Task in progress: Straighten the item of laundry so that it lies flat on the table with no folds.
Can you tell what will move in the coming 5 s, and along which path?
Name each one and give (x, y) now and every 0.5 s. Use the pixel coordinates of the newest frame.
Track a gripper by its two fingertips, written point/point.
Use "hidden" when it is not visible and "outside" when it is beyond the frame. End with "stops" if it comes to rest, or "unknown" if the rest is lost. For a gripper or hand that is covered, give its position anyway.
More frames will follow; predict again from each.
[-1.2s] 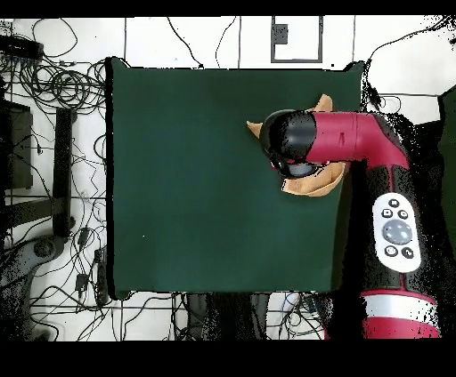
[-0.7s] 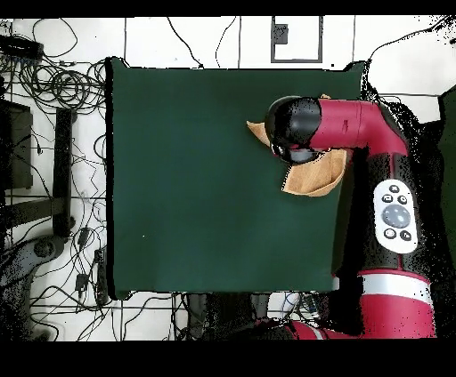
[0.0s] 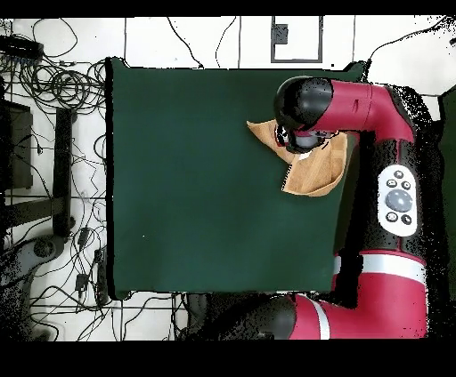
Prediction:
gripper: (301, 144)/(301, 144) (308, 132)/(308, 132) (313, 119)/(313, 119) (318, 116)/(318, 116) (325, 108)/(325, 108) (336, 107)/(336, 107) (340, 109)/(340, 109) (334, 108)/(334, 108) (320, 106)/(320, 106) (321, 106)/(324, 106) (320, 107)/(334, 107)

